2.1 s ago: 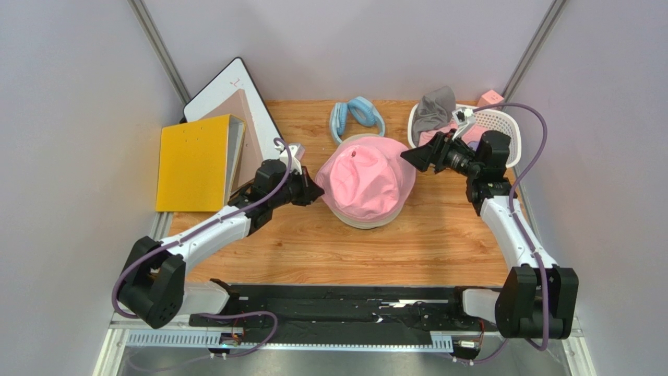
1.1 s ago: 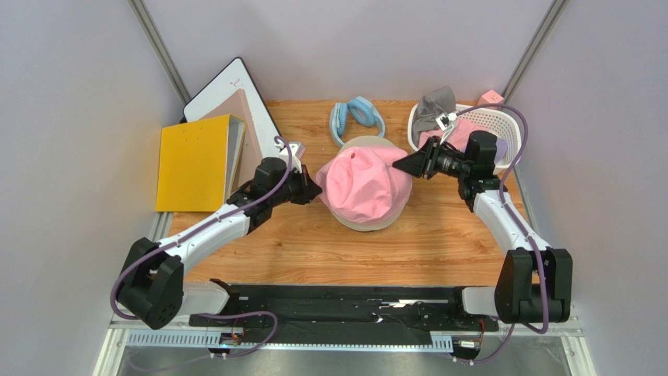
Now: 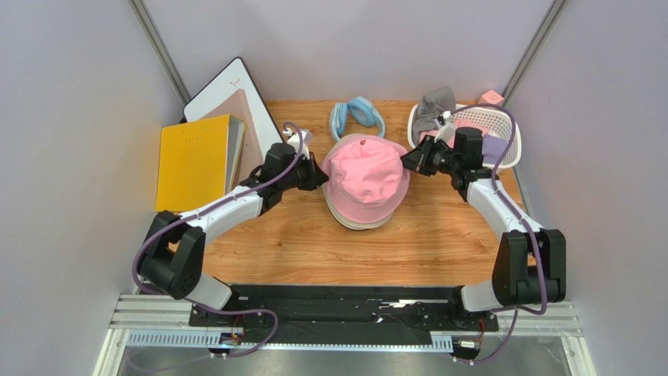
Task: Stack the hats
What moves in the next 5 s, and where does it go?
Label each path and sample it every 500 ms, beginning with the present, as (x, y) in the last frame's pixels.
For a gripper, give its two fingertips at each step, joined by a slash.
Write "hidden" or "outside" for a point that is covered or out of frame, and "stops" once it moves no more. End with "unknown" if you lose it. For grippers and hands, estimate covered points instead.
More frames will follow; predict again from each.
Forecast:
robot's left gripper: (327, 178)/(327, 178) (329, 176)/(329, 176) (326, 180)/(326, 180) (332, 204)/(332, 204) (335, 219)/(335, 219) (319, 233)/(333, 233) (292, 203)/(307, 200) (302, 188)/(315, 189) (306, 186)/(319, 187) (309, 182)/(321, 183) (315, 178)/(323, 180)
robot's right gripper: (398, 162)/(398, 162) (396, 161)/(397, 161) (399, 163)/(399, 163) (396, 164)/(419, 171) (416, 186)/(441, 196) (397, 189)/(413, 196) (400, 188)/(411, 195) (398, 186)/(406, 190) (397, 189)/(402, 193) (400, 193)/(400, 193) (401, 193)/(401, 193)

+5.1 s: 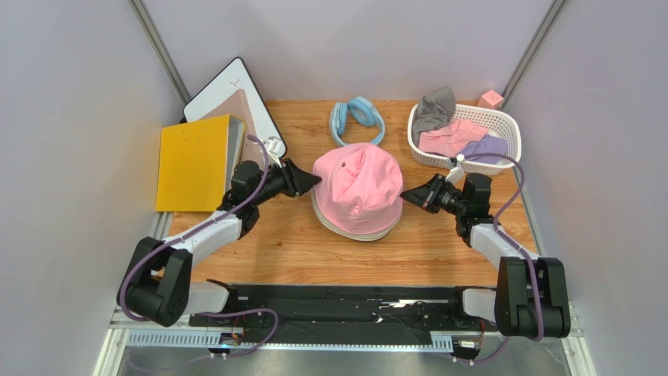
robot's left gripper: (316, 178)/(321, 178) (319, 176)/(319, 176) (313, 179)/(313, 179) (313, 184)/(313, 184) (310, 187)/(310, 187) stops
robot's right gripper: (401, 193)/(401, 193) (401, 194)/(401, 194) (404, 197)/(404, 197) (398, 201)/(398, 201) (403, 208)/(403, 208) (404, 204)/(406, 205) (393, 187)/(402, 191) (390, 186)/(395, 188) (391, 188)/(392, 189) (391, 195)/(391, 195) (391, 197)/(391, 197)

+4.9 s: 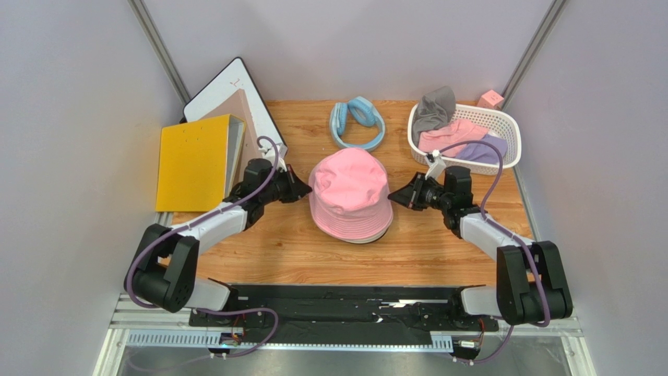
robot's left gripper: (310, 189)/(310, 189) (309, 186)/(309, 186) (315, 166)/(327, 166) (282, 153)/(308, 149) (295, 162)/(322, 165) (305, 175)/(331, 181) (306, 176)/(331, 182) (312, 175)/(337, 181) (307, 170)/(333, 176) (299, 170)/(326, 174) (290, 172)/(317, 174)
robot's right gripper: (390, 196)/(390, 196) (399, 204)/(399, 204) (406, 204)/(420, 207) (394, 190)/(410, 192) (390, 187)/(400, 189) (387, 189)/(395, 191) (386, 192)/(388, 192) (388, 199)/(388, 199) (383, 200)/(383, 200) (386, 199)/(388, 200) (388, 198)/(407, 201)

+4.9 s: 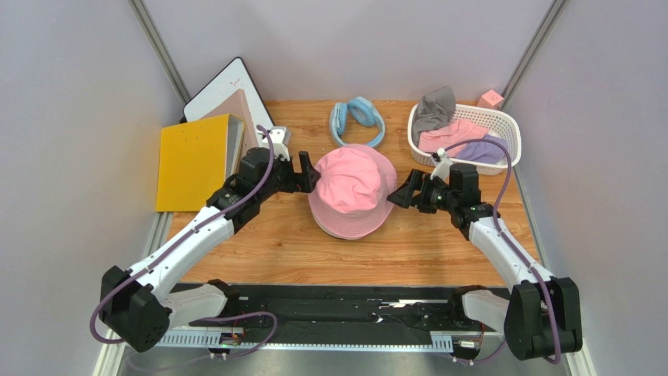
grey bucket hat: (434, 112) (434, 112) (434, 112) (434, 112) (434, 112) (434, 112) (434, 112) (433, 112) (426, 105) (381, 119) (349, 129)
robot's left gripper: (292, 171)/(318, 174) (280, 172)/(308, 173) (279, 177)/(307, 179) (275, 172)/(303, 180) (275, 179)/(302, 187) (278, 182)/(305, 189) (277, 182)/(303, 189) (278, 183)/(304, 191) (281, 180)/(305, 190) (313, 189)/(330, 201) (332, 187)/(343, 200)
robot's right gripper: (387, 197)/(406, 201) (400, 190)/(421, 193) (428, 151)/(456, 160) (428, 134)/(448, 146) (418, 122)/(432, 132) (420, 126)/(427, 131) (428, 133)/(428, 133) (448, 102)/(448, 102) (457, 76)/(457, 76) (413, 92)/(413, 92) (374, 109)/(374, 109)

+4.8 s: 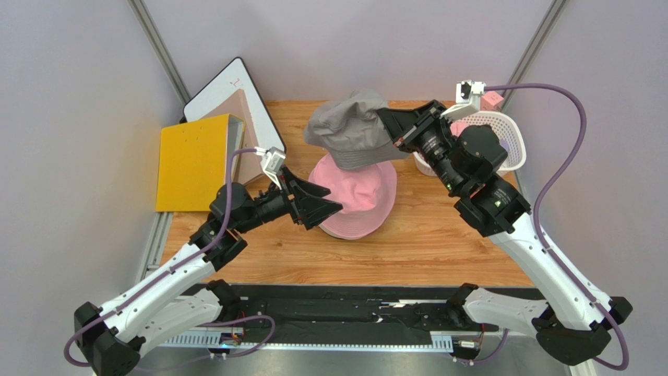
grey bucket hat: (356, 128) (337, 131) (332, 137) (339, 147) (350, 143) (357, 143) (347, 166) (345, 180) (345, 185) stops
robot's left gripper: (330, 191)/(342, 204) (330, 182)/(342, 193) (325, 167)/(336, 177) (318, 162)/(323, 167) (333, 142)/(333, 142) (345, 151)/(345, 151) (328, 178)/(328, 178) (321, 201)/(321, 201) (319, 201)/(319, 201) (318, 201)/(318, 201) (315, 208)/(315, 208)
robot's right gripper: (382, 110)/(382, 110) (368, 114)/(368, 114) (369, 119)/(369, 119) (374, 141)/(374, 141) (382, 139)/(382, 139) (385, 138)/(385, 138) (373, 162)/(373, 162) (371, 174)/(397, 169) (381, 174)/(395, 176) (380, 177)/(380, 177) (385, 183)/(385, 183)

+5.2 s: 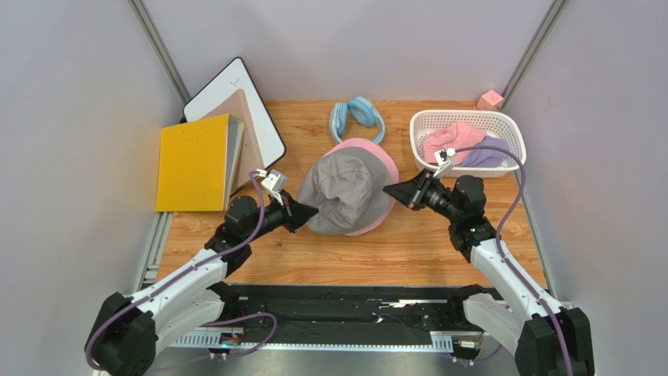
pink bucket hat: (354, 187) (355, 179) (354, 176) (354, 175) (354, 175) (355, 176) (355, 176) (357, 171) stops
grey bucket hat: (343, 190) (351, 182) (353, 180) (356, 180) (356, 180) (360, 177) (352, 171) (353, 164) stops
robot's left gripper: (317, 209)/(317, 209) (324, 201)/(324, 201) (317, 198)/(326, 202) (304, 178)/(318, 184) (317, 168)/(325, 173) (325, 162)/(325, 162) (316, 153)/(316, 153) (319, 147)/(319, 147) (322, 146)/(322, 146) (327, 145)/(327, 145) (330, 146)/(330, 146)
robot's right gripper: (385, 187)/(385, 187) (388, 182)/(388, 182) (390, 180)/(390, 180) (391, 182)/(391, 182) (392, 183)/(392, 183) (393, 181)/(393, 181) (391, 177)/(391, 177) (391, 173)/(391, 173) (394, 174)/(400, 176) (398, 151)/(409, 154) (380, 142)/(388, 144)

